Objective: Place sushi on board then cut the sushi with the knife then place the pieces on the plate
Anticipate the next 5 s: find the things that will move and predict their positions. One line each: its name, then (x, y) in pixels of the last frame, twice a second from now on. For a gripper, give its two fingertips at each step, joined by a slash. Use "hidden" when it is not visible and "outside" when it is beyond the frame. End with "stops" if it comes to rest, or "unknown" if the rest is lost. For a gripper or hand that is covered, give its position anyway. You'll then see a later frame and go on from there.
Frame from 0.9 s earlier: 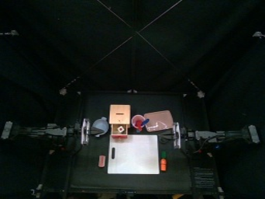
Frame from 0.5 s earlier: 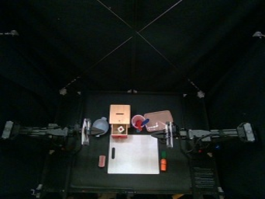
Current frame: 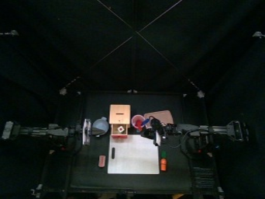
robot's left gripper: (102, 133)/(102, 133) (102, 132)/(102, 132) (102, 132)/(102, 132) (102, 130)/(102, 130) (102, 124)/(102, 124) stops
robot's right gripper: (143, 135)/(143, 134) (135, 139)/(137, 129) (128, 139)/(130, 129) (122, 133)/(127, 124) (119, 133)/(126, 126) (117, 133)/(124, 126) (117, 131)/(125, 125) (118, 130)/(125, 124) stops

